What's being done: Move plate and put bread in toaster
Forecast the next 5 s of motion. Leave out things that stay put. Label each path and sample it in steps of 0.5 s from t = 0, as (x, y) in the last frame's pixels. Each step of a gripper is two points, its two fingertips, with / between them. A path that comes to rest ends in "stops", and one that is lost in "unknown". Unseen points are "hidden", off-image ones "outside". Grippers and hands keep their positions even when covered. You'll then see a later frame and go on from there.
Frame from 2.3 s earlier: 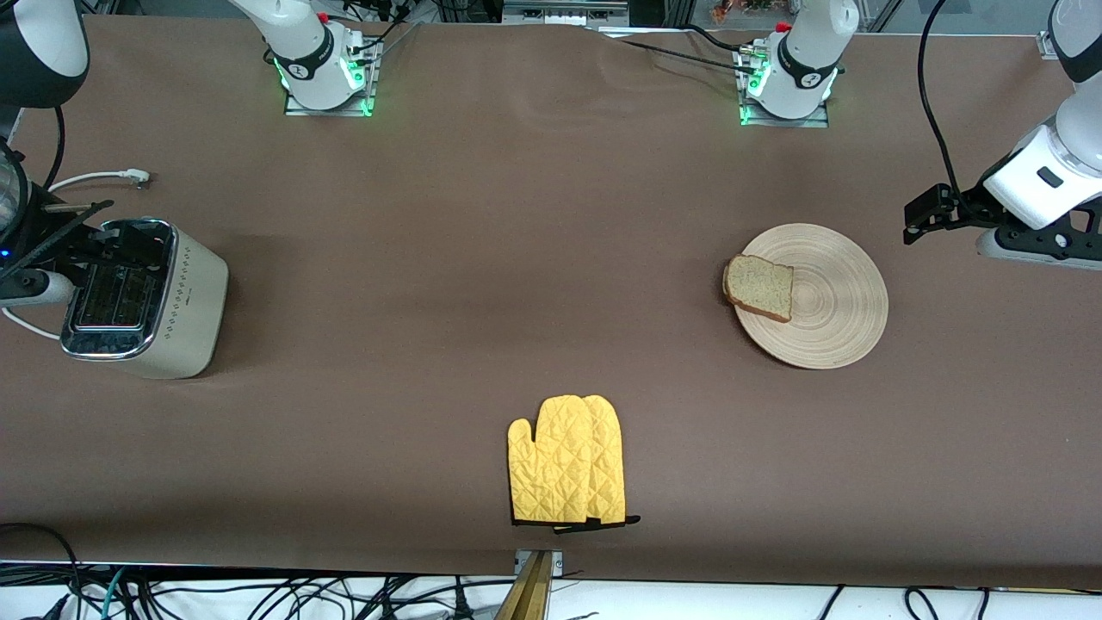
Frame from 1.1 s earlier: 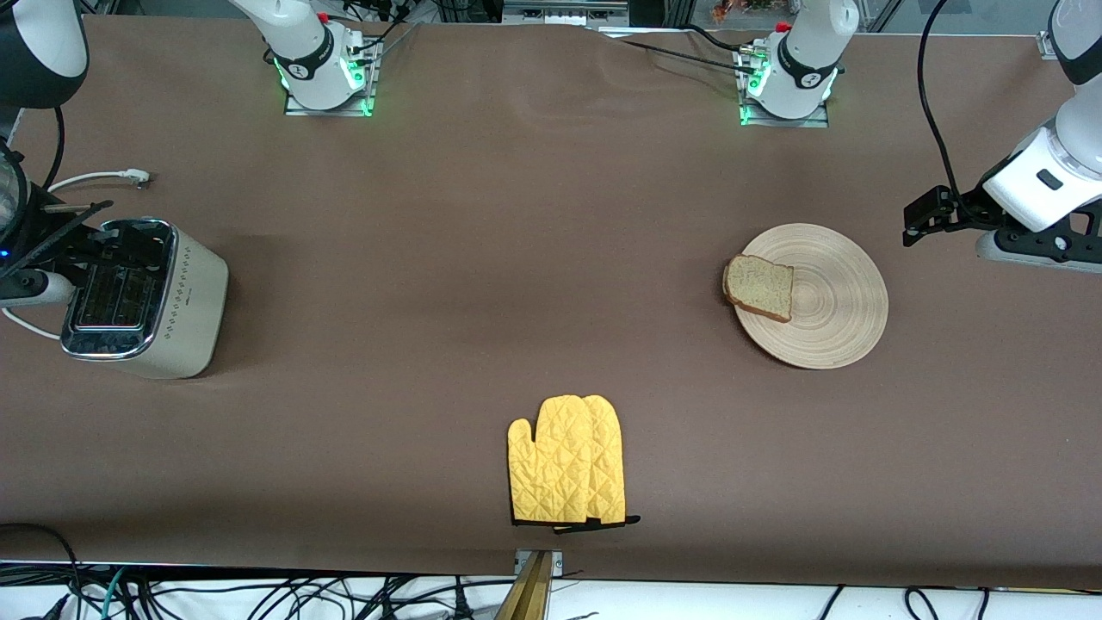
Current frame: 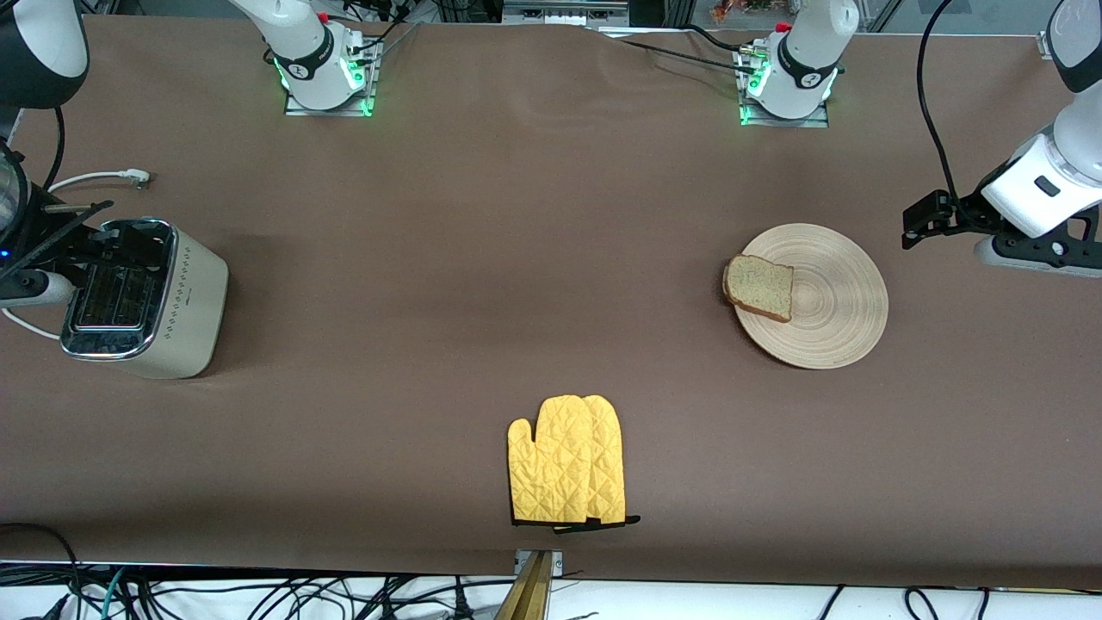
round wooden plate: (809, 296) (809, 296) (809, 296) (809, 296) (809, 296) (809, 296) (809, 296) (809, 296) (809, 296) (796, 291) (707, 279)
slice of bread: (759, 288) (759, 288) (759, 288) (759, 288) (759, 288) (759, 288) (759, 288) (759, 288) (759, 288) (746, 294) (657, 272)
robot's left gripper: (907, 242)/(974, 251) (908, 243)/(975, 251) (908, 243)/(975, 251) (907, 242)/(975, 251) (908, 248)/(969, 256) (949, 272)/(984, 286) (938, 275)/(953, 285) (897, 278)/(901, 287) (869, 287)/(870, 290) (860, 286)/(860, 287) (771, 290)/(772, 291)

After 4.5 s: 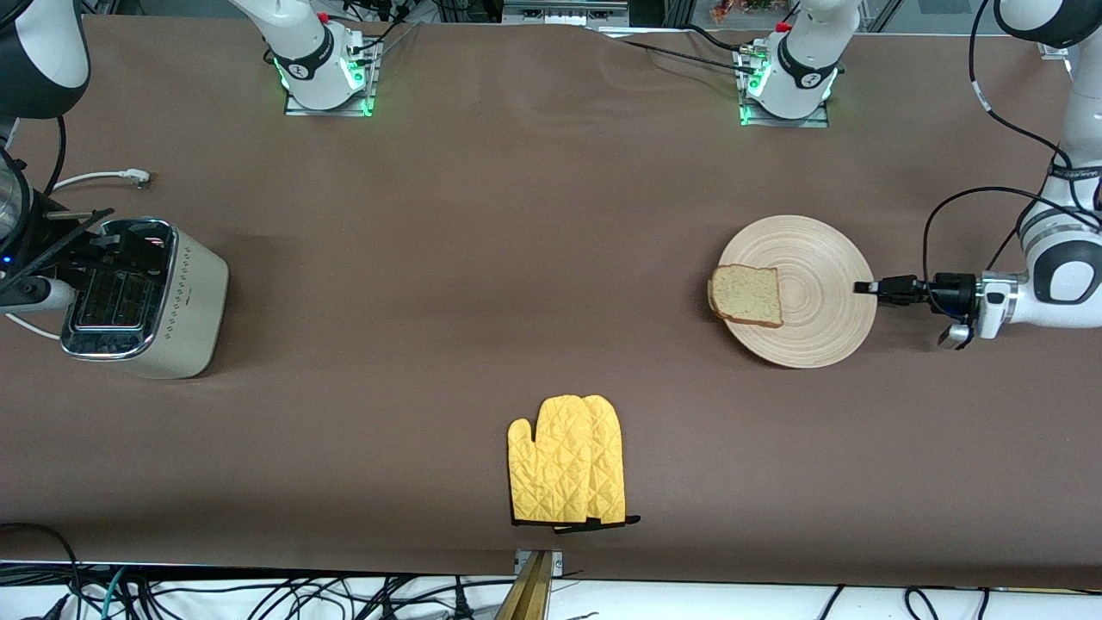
round wooden plate: (796, 291) (703, 279) (625, 281) (573, 282) stops
slice of bread: (746, 294) (653, 272) (579, 275) (528, 277) stops
robot's left gripper: (858, 287)/(858, 288) (765, 290)/(765, 292) (649, 290)/(651, 292) (633, 291)/(635, 292) (630, 290)/(637, 298) (673, 307)/(694, 328) (774, 298)/(817, 323) (860, 286)/(924, 311) (917, 273)/(995, 285) (911, 256)/(986, 264) (967, 245)/(1043, 245)
robot's right gripper: (91, 283)/(161, 278) (91, 283)/(161, 278) (96, 286)/(165, 282) (116, 289)/(183, 283) (124, 285)/(189, 279) (217, 284)/(271, 273) (328, 292)/(371, 288) (355, 282)/(396, 283) (381, 281)/(421, 282) (391, 284)/(430, 284) (435, 292)/(472, 291)

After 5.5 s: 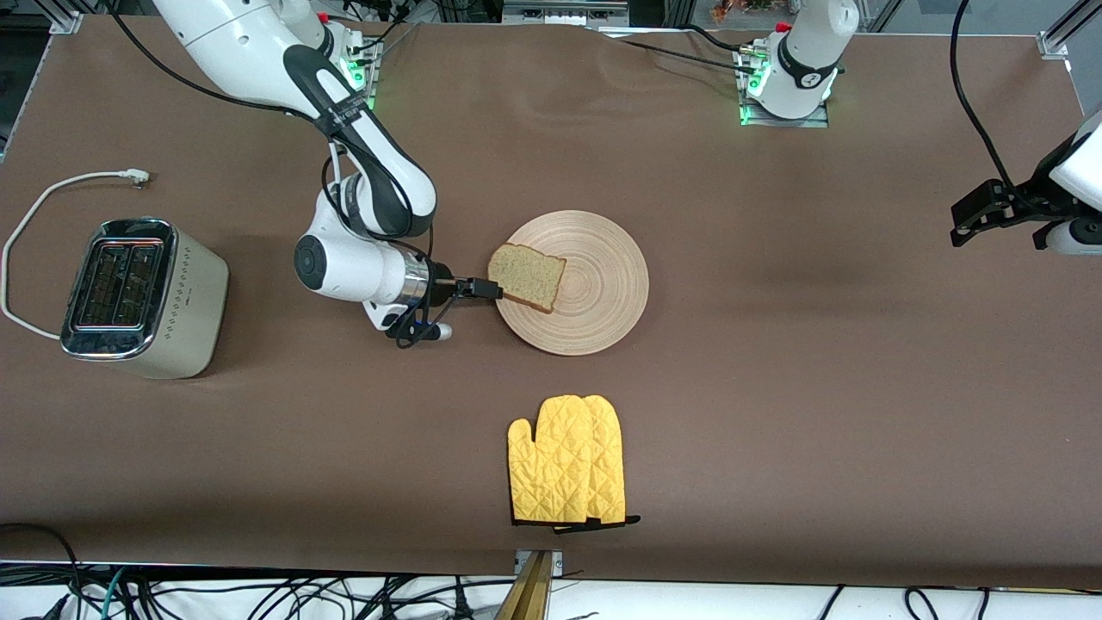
slice of bread: (527, 277) (527, 277) (527, 277) (527, 277) (527, 277) (530, 276) (532, 276) (522, 273) (391, 253) (244, 233) (143, 225)
robot's right gripper: (463, 293)/(499, 293) (471, 290)/(507, 290) (477, 278)/(512, 277) (480, 273)/(509, 273) (486, 270)/(506, 270) (492, 268)/(501, 268) (495, 266)/(497, 266) (495, 261)/(497, 261) (389, 239)/(391, 239) (199, 223)/(202, 222) (99, 210)/(102, 210)

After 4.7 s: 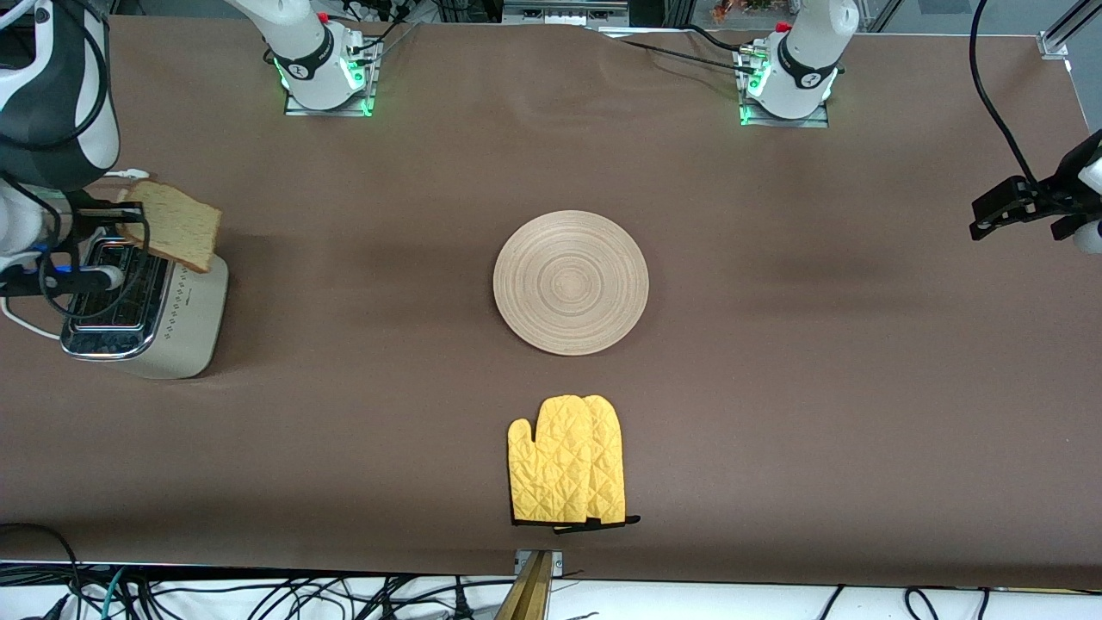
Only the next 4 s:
slice of bread: (170, 224) (116, 226) (102, 246) (97, 265) (105, 280) (119, 286) (129, 291) stops
robot's right gripper: (129, 214)/(133, 214) (78, 212)/(82, 212) (44, 228)/(48, 228) (54, 253)/(58, 253) (68, 269)/(72, 269) (97, 286)/(113, 285) (104, 300)/(160, 295) (147, 309)/(209, 294) (163, 304)/(227, 305)

